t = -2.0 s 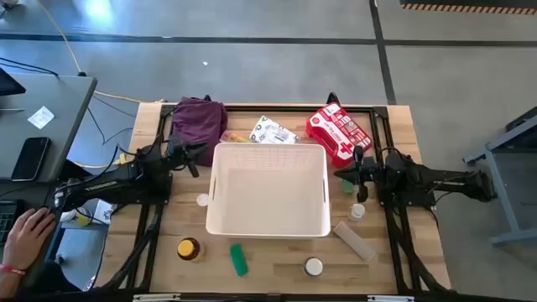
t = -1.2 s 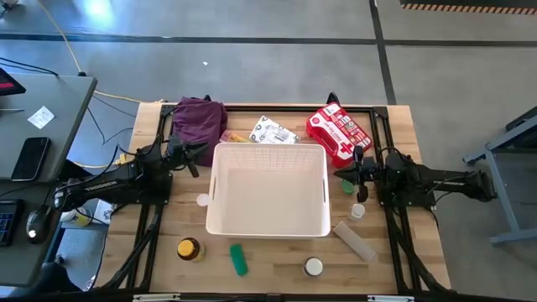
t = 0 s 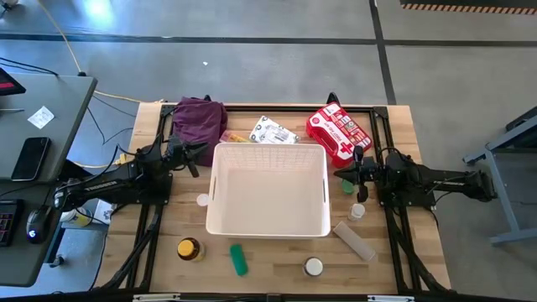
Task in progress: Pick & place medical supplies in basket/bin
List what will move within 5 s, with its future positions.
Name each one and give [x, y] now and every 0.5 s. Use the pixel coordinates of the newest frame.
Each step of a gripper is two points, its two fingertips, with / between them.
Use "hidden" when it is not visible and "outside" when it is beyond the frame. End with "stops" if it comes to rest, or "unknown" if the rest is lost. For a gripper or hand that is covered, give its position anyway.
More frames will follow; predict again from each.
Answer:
robot's left gripper: [208, 143]/[210, 146] [208, 143]/[210, 146] [208, 143]/[210, 146] [207, 139]/[208, 141] [191, 125]/[190, 128] [197, 96]/[197, 99] [196, 72]/[196, 75] [209, 72]/[209, 74] [206, 69]/[209, 70] [209, 73]/[213, 74] [207, 81]/[211, 83]
robot's right gripper: [333, 174]/[333, 174] [333, 174]/[333, 174] [333, 174]/[333, 174] [333, 174]/[333, 174] [334, 172]/[334, 172] [375, 114]/[375, 114] [370, 77]/[370, 77] [348, 63]/[348, 63] [328, 85]/[328, 85] [321, 112]/[329, 112] [311, 126]/[321, 126]

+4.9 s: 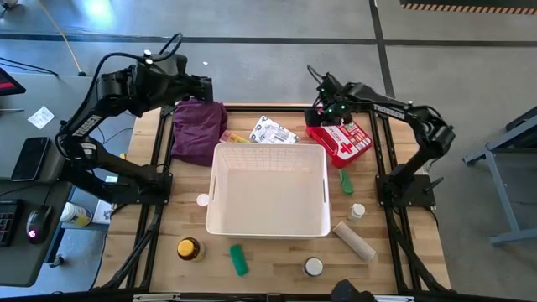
red first aid kit: [339, 135] [339, 135] [339, 135] [342, 135] [345, 136] [347, 128] [349, 110] [309, 119] [283, 137] [278, 165] [288, 193]
robot's left gripper: [207, 79]/[211, 80] [207, 83]/[211, 85] [213, 91]/[216, 93] [216, 88]/[219, 90] [216, 87]/[220, 89] [217, 86]/[220, 88] [221, 77]/[224, 79] [218, 68]/[221, 72] [209, 70]/[212, 74] [208, 78]/[210, 82] [215, 88]/[217, 91]
robot's right gripper: [311, 125]/[320, 125] [308, 131]/[318, 130] [308, 136]/[318, 134] [313, 136]/[320, 134] [322, 138]/[323, 137] [331, 132]/[332, 131] [332, 113]/[333, 112] [295, 124]/[296, 123] [277, 154]/[278, 152] [272, 190]/[272, 189] [277, 208]/[277, 207]

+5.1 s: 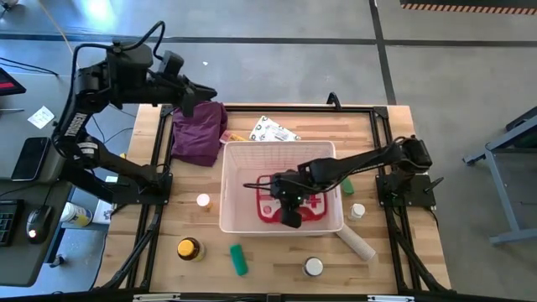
red first aid kit: [291, 198] [291, 197] [291, 197] [291, 197] [290, 189] [290, 181] stops
robot's left gripper: [216, 92]/[218, 94] [221, 111]/[223, 113] [222, 116]/[223, 119] [221, 113]/[223, 116] [221, 111]/[223, 114] [221, 110]/[223, 114] [219, 112]/[221, 116] [219, 113]/[220, 116] [223, 106]/[225, 110] stops
robot's right gripper: [280, 207]/[280, 206] [280, 206]/[280, 204] [281, 218]/[282, 215] [282, 215]/[284, 213] [285, 208]/[287, 206] [285, 196]/[287, 194] [279, 188]/[281, 186] [281, 170]/[283, 168] [328, 109]/[331, 108] [318, 122]/[321, 121] [322, 131]/[325, 131]

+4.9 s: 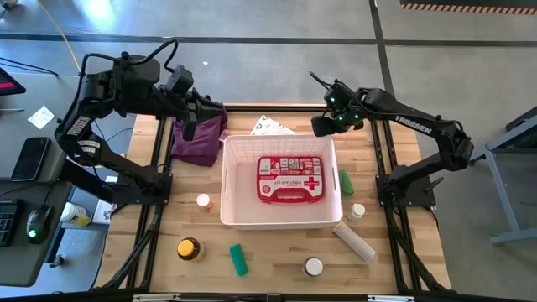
robot's left gripper: [223, 108]/[224, 112] [212, 113]/[214, 117] [198, 141]/[200, 145] [190, 157]/[196, 170] [187, 168]/[194, 186] [195, 178]/[201, 197] [198, 181]/[205, 200] [196, 177]/[201, 197] [197, 177]/[202, 197] [199, 180]/[203, 199] [203, 182]/[206, 202]
robot's right gripper: [322, 132]/[324, 131] [328, 123]/[331, 122] [333, 120]/[336, 119] [328, 134]/[334, 131] [343, 136]/[349, 131] [348, 131]/[355, 126] [349, 134]/[356, 129] [353, 136]/[361, 131] [354, 134]/[362, 130] [355, 136]/[363, 132] [350, 138]/[359, 134]

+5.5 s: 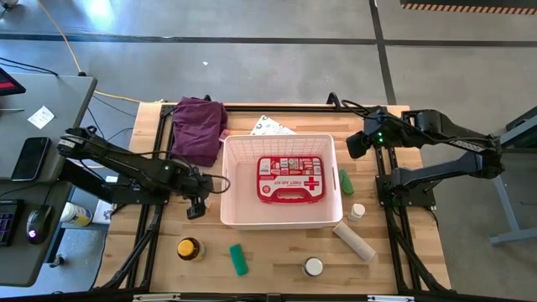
orange pill bottle with white cap: [205, 203] [206, 206] [206, 206] [206, 206] [206, 206] [206, 205] [207, 205] [207, 206] [207, 205] [207, 205] [213, 195]
robot's left gripper: [204, 189]/[206, 208] [205, 189]/[208, 209] [205, 192]/[206, 211] [208, 199]/[203, 218] [200, 195]/[206, 213] [201, 201]/[208, 218] [201, 200]/[210, 216] [201, 203]/[209, 220] [199, 204]/[205, 222] [198, 205]/[202, 220] [196, 204]/[198, 221]
robot's right gripper: [351, 139]/[359, 135] [352, 139]/[360, 135] [352, 140]/[360, 135] [351, 142]/[359, 138] [350, 148]/[357, 142] [351, 152]/[358, 145] [354, 156]/[360, 148] [354, 155]/[361, 148] [354, 151]/[361, 143] [354, 149]/[362, 142] [346, 146]/[353, 139]

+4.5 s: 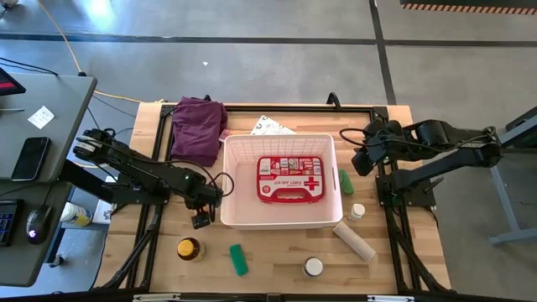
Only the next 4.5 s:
orange pill bottle with white cap: [207, 205] [213, 195] [219, 186] [238, 161] [276, 114] [292, 107] [302, 111] [312, 115] [321, 124] [283, 156]
robot's left gripper: [198, 205]/[202, 220] [196, 204]/[198, 221] [200, 190]/[200, 209] [240, 153]/[244, 166] [275, 110]/[277, 104] [295, 111]/[294, 101] [295, 114]/[294, 105] [295, 115]/[294, 109] [281, 99]/[277, 98] [259, 79]/[255, 79]
robot's right gripper: [354, 149]/[362, 142] [346, 146]/[353, 139] [330, 145]/[335, 137] [321, 137]/[323, 124] [314, 118]/[321, 98] [293, 116]/[301, 97] [291, 115]/[298, 97] [294, 113]/[299, 101] [303, 124]/[308, 114] [268, 161]/[270, 152]

